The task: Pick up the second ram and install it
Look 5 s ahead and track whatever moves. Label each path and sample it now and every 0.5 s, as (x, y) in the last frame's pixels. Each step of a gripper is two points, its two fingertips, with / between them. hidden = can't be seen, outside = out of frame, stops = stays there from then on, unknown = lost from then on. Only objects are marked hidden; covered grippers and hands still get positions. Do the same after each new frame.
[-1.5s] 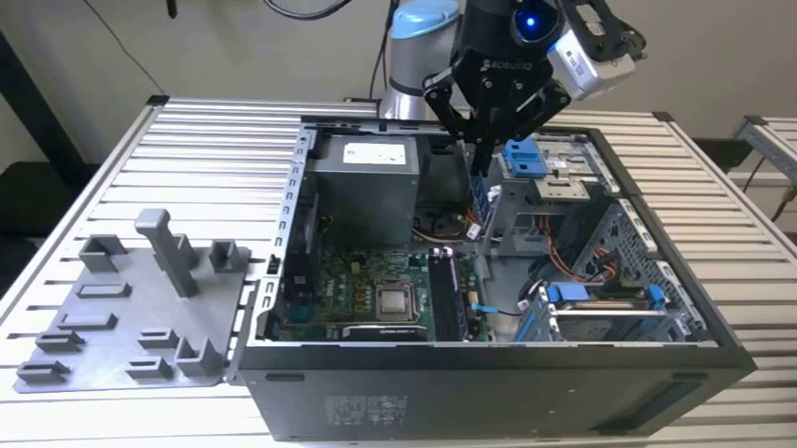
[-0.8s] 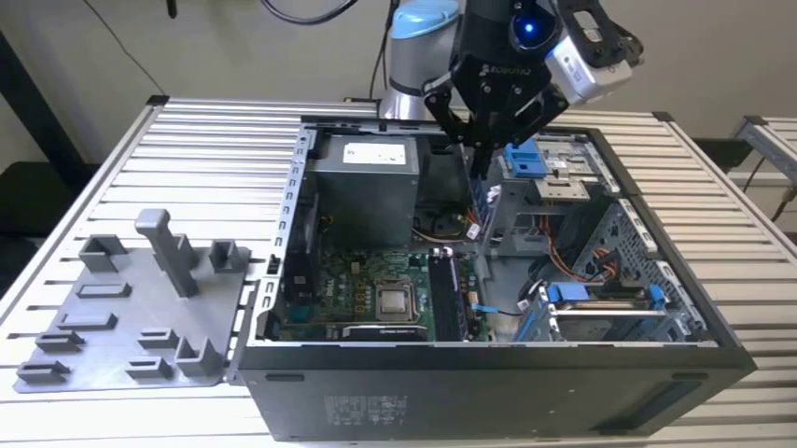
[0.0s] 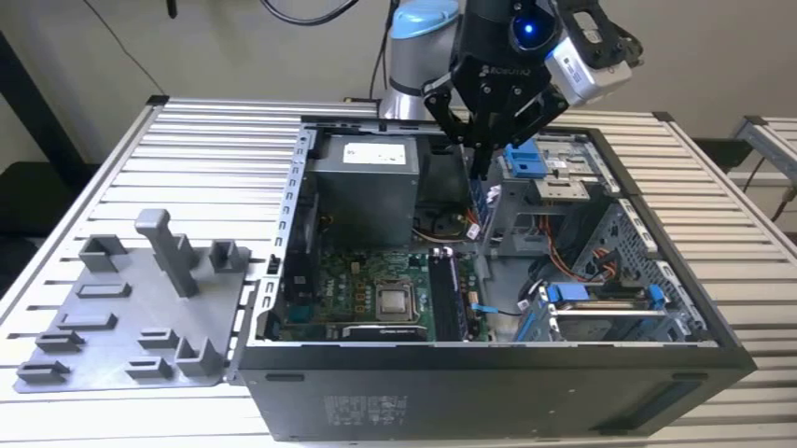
RAM stick: (478, 194) (477, 199) (476, 203) (475, 208) (474, 212) (474, 216) (473, 220) (472, 224) stops
gripper: (477, 172)/(474, 172) (477, 173)/(474, 173) (476, 177)/(473, 177) (475, 184)/(472, 184) (474, 191)/(471, 191) (473, 195)/(470, 195) (472, 199)/(469, 199) (472, 201)/(469, 201) (471, 203)/(468, 203) stops

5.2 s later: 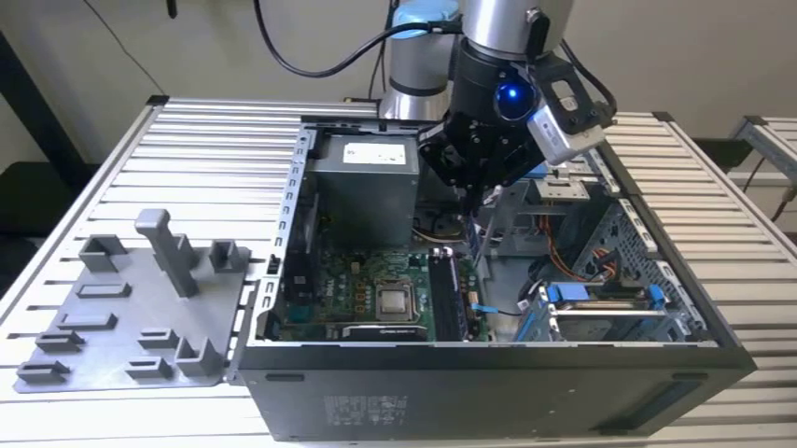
RAM stick: (471, 230) (471, 230) (470, 232) (469, 236) (468, 239) (467, 243) (466, 247) (463, 252) (460, 258) (458, 261) (457, 264)
gripper: (470, 209)/(467, 209) (470, 209)/(467, 209) (470, 209)/(467, 209) (469, 212)/(466, 212) (468, 216)/(465, 216) (467, 219)/(464, 219) (465, 224)/(462, 224) (463, 229)/(461, 229) (461, 235)/(458, 235) (457, 240)/(454, 240) (455, 245)/(452, 245)

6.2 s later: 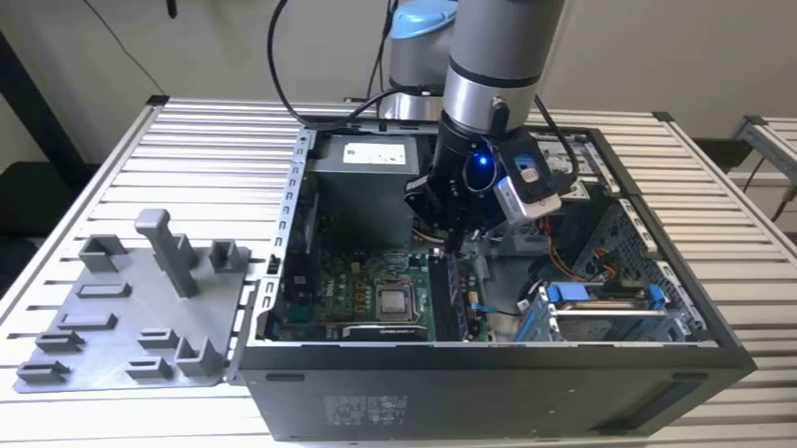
RAM stick: (453, 270) (452, 272) (451, 273) (450, 275) (449, 277) (447, 280) stops
gripper: (454, 247)/(451, 247) (454, 247)/(451, 247) (454, 248)/(451, 248) (453, 251)/(450, 251) (449, 256)/(446, 256) (446, 260)/(443, 260) stops

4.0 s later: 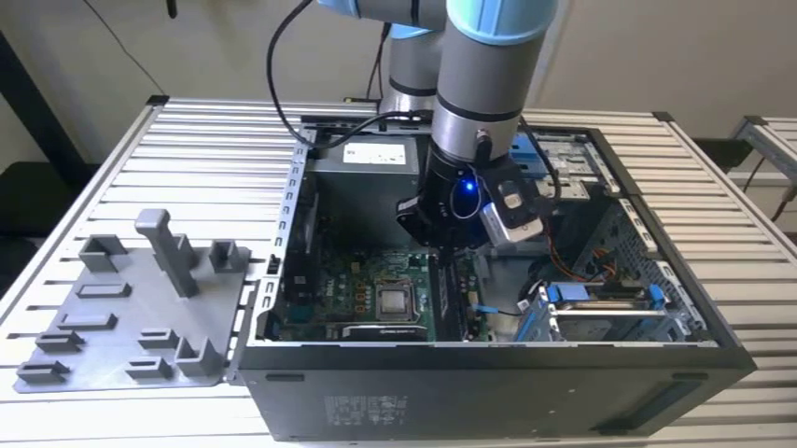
RAM stick: (446, 283) (445, 284) (445, 285) (445, 287) (445, 289) (445, 291) (446, 294) stops
gripper: (445, 263)/(443, 263) (445, 263)/(442, 263) (444, 265)/(442, 265) (444, 267)/(441, 267) (444, 270)/(442, 270) (445, 275)/(442, 275) (445, 279)/(442, 279) stops

